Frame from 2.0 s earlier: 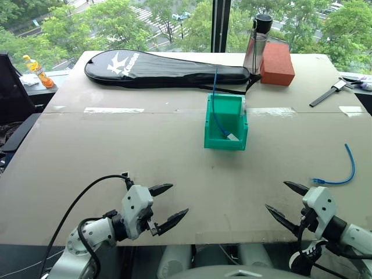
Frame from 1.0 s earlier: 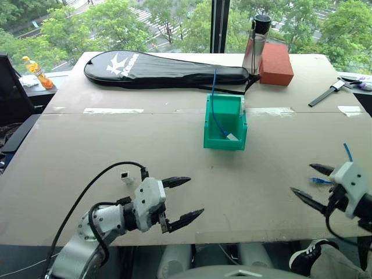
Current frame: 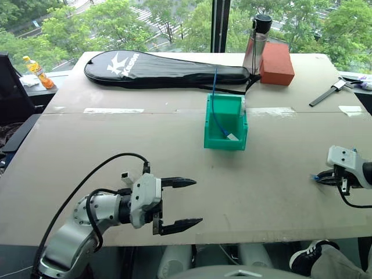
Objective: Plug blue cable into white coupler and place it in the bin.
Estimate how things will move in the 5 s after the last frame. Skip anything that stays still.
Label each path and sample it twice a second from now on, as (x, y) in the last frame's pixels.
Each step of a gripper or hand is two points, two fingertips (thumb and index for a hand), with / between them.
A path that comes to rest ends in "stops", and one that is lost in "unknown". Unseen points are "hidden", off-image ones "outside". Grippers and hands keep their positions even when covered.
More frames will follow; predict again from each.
blue network cable: (343, 172) (270, 152) (252, 154) (248, 155) (258, 151) (268, 148) (277, 138) (273, 132) (271, 130) (263, 131) (255, 136)
left gripper: (196, 183)/(203, 219) (183, 176)/(192, 207) (191, 166)/(199, 194) (202, 155)/(209, 181) (218, 154)/(222, 172) (234, 154)/(236, 164) (246, 147)/(246, 153) (244, 142)/(244, 148) (236, 143)/(238, 156) (146, 138)/(160, 157) (126, 153)/(138, 174)
right gripper: (316, 176)/(316, 181) (243, 158)/(242, 163) (237, 157)/(235, 173) (250, 153)/(245, 183) (257, 162)/(246, 183) (263, 170)/(248, 183) (261, 157)/(247, 160) (247, 142)/(244, 145) (244, 142)/(241, 145) (239, 142)/(237, 145) (234, 150)/(231, 152)

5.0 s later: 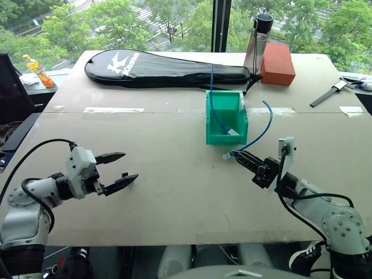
blue network cable: (255, 136) (255, 138) (255, 138) (255, 138) (256, 132) (258, 124) (235, 120) (215, 123) (198, 126) (193, 128) (192, 131)
white coupler: (126, 178) (126, 178) (126, 177) (127, 176) (161, 169) (204, 161) (209, 161) (212, 161) stops
left gripper: (126, 153)/(138, 174) (128, 158)/(140, 179) (131, 164)/(138, 179) (133, 171)/(137, 177) (167, 165)/(171, 171) (209, 158)/(212, 164) (213, 157)/(216, 164) (215, 157)/(218, 165) stops
right gripper: (234, 150)/(231, 152) (234, 152)/(232, 154) (234, 153)/(232, 155) (235, 154)/(233, 156) (238, 152)/(236, 156) (243, 150)/(240, 155) (230, 148)/(228, 153) (221, 149)/(220, 155) (213, 151)/(214, 156) (210, 151)/(210, 156) (210, 153)/(210, 158)

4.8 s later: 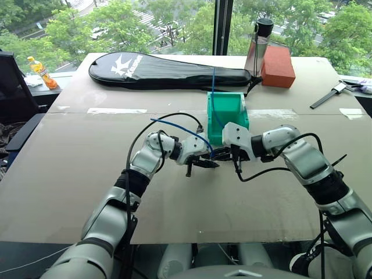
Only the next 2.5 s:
blue network cable: (189, 132) (196, 128) (201, 104) (206, 80) (209, 87) (214, 89)
white coupler: (213, 163) (213, 163) (220, 141) (228, 119) (224, 122) (226, 124)
left gripper: (216, 158)/(220, 166) (216, 158)/(220, 166) (224, 136)/(227, 142) (232, 115)/(235, 119) (218, 110)/(229, 118) (186, 122)/(202, 136)
right gripper: (209, 153)/(210, 158) (210, 152)/(211, 158) (247, 148)/(237, 161) (283, 144)/(262, 165) (296, 146)/(272, 167) (296, 147)/(273, 168)
human hand: outside outside outside (342, 79)/(340, 75) (349, 88)/(350, 85) outside

